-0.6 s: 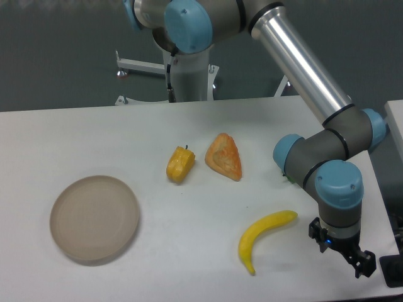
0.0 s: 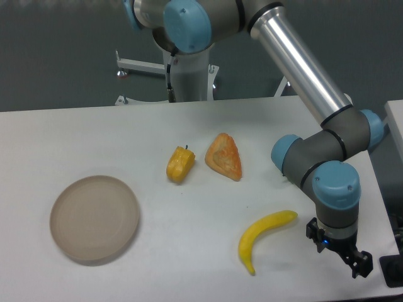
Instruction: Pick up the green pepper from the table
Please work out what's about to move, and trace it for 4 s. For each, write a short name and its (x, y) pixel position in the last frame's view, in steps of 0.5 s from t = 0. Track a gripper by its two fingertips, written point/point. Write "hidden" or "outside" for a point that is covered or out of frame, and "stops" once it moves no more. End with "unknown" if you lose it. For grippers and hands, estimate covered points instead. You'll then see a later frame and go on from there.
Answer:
green pepper: (297, 166) (297, 166) (297, 166) (297, 166) (297, 166) (297, 166) (298, 167) (298, 170) (294, 174)
gripper: (355, 274)/(323, 250) (346, 263)/(314, 240) (348, 207)/(316, 187) (333, 178)/(305, 157) (322, 170)/(296, 150) (316, 171)/(291, 151) (307, 170)/(293, 159) (309, 169)/(301, 162) (298, 177)/(289, 170)

